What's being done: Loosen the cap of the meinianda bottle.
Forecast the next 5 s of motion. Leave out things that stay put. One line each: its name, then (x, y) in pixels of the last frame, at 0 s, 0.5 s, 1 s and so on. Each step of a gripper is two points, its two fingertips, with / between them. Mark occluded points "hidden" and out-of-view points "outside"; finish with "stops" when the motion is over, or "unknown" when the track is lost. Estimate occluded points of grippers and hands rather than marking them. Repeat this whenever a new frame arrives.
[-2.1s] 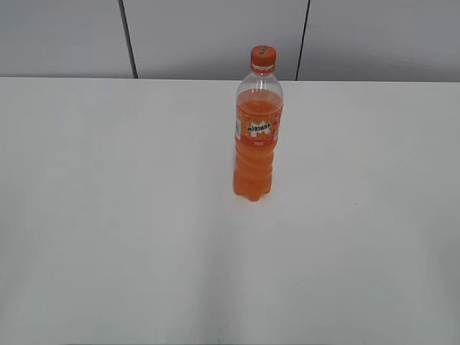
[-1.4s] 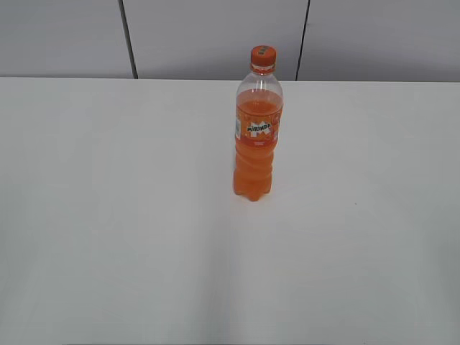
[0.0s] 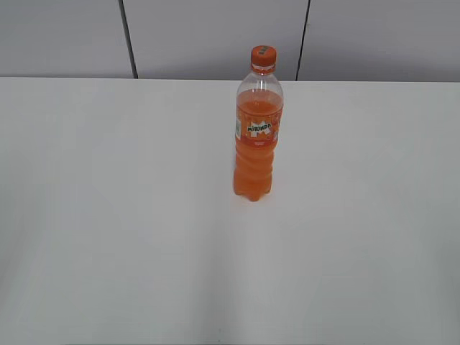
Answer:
robot's left gripper: outside outside outside outside (84, 64)/(114, 79) (98, 69)/(125, 83) (131, 99)/(153, 111) (154, 113)/(182, 131) (193, 133)/(214, 157) (225, 142)/(244, 167) (242, 144)/(261, 170)

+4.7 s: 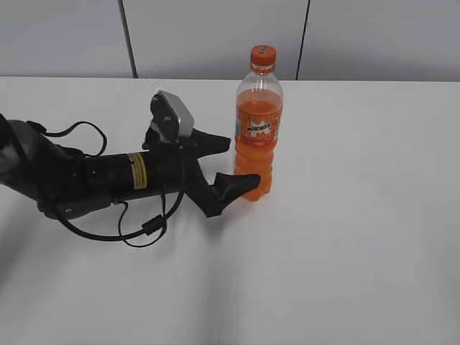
robot's left gripper: (235, 149)/(255, 175) (250, 146)/(270, 171) (255, 143)/(275, 165) (256, 145)/(271, 161) stops
robot's right gripper: outside outside outside outside outside outside outside outside outside (403, 23)/(434, 24) (283, 7)/(314, 3)

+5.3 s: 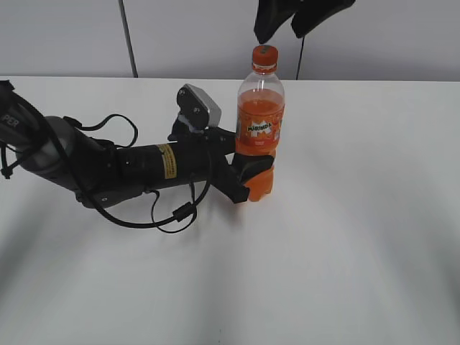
orange bottle cap: (265, 56) (265, 56) (265, 56) (265, 56) (264, 56) (263, 51) (261, 26) (275, 1) (298, 1) (447, 10) (428, 70)
robot's right gripper: (264, 36)/(294, 32) (254, 49)/(284, 46) (251, 61)/(279, 57) (256, 61)/(272, 57) (263, 65)/(265, 51) (265, 66)/(263, 49) (262, 38)/(259, 20) (257, 1)/outside outside outside (412, 74)/(432, 72)

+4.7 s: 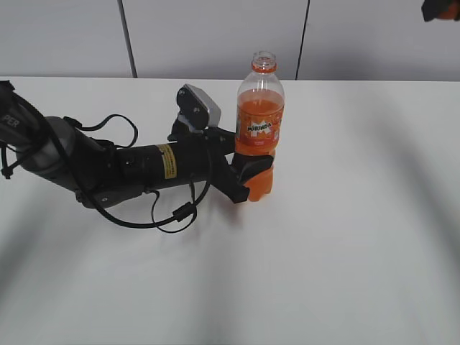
orange bottle cap: (447, 10) (413, 115) (392, 170) hidden hidden (374, 192) stops
robot's left gripper: (257, 145)/(270, 159) (257, 145)/(270, 159) (257, 145)/(270, 159) (257, 145)/(270, 159) (257, 145)/(270, 159) (257, 145)/(270, 159) (257, 145)/(270, 159) (257, 145)/(270, 159) (257, 145)/(270, 159) (254, 143)/(272, 163) (242, 144)/(261, 169)
robot's right gripper: (428, 20)/(448, 20) (398, 120)/(416, 118) (377, 170)/(395, 171) (371, 171)/(388, 171) (366, 185)/(383, 185) (365, 189)/(382, 189) (361, 189)/(386, 189) (365, 179)/(392, 179) (381, 149)/(411, 150) (395, 117)/(427, 118) (401, 106)/(433, 107)

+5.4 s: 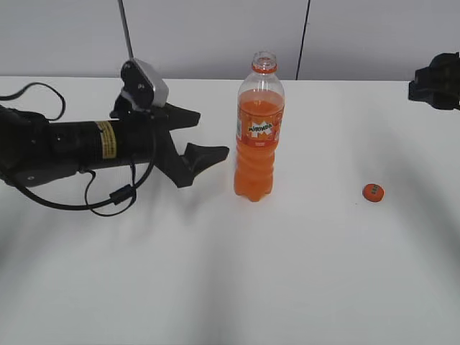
robot's left gripper: (205, 123)/(224, 147) (109, 86)/(136, 106) (15, 78)/(48, 97) (0, 2)/(37, 12) outside outside outside outside outside stops
robot's right gripper: (413, 91)/(447, 90) (437, 42)/outside outside outside outside outside outside outside outside stops

